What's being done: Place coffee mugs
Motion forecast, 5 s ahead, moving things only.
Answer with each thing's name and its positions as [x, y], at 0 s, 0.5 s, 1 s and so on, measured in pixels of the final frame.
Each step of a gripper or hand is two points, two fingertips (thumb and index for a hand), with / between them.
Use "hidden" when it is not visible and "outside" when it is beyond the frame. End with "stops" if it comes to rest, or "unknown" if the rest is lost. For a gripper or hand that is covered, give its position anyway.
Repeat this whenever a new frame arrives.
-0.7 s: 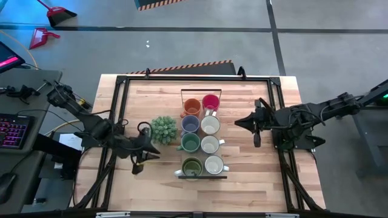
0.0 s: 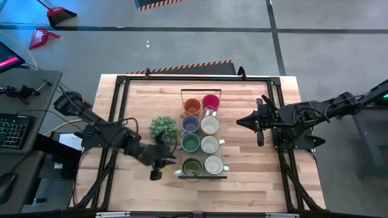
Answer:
robot's left gripper: [175, 160]/[175, 163] [183, 153]/[183, 156] [189, 162]/[189, 163] [191, 163]/[190, 165] [193, 164]/[193, 165] [193, 161]/[193, 163] [192, 157]/[192, 159] [193, 158]/[193, 160] [171, 138]/[171, 139] [157, 130]/[157, 131] [162, 116]/[163, 120]

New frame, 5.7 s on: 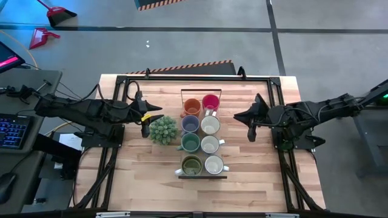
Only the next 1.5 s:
human hand: outside outside [0, 192]/[5, 184] [0, 182]/[7, 178]

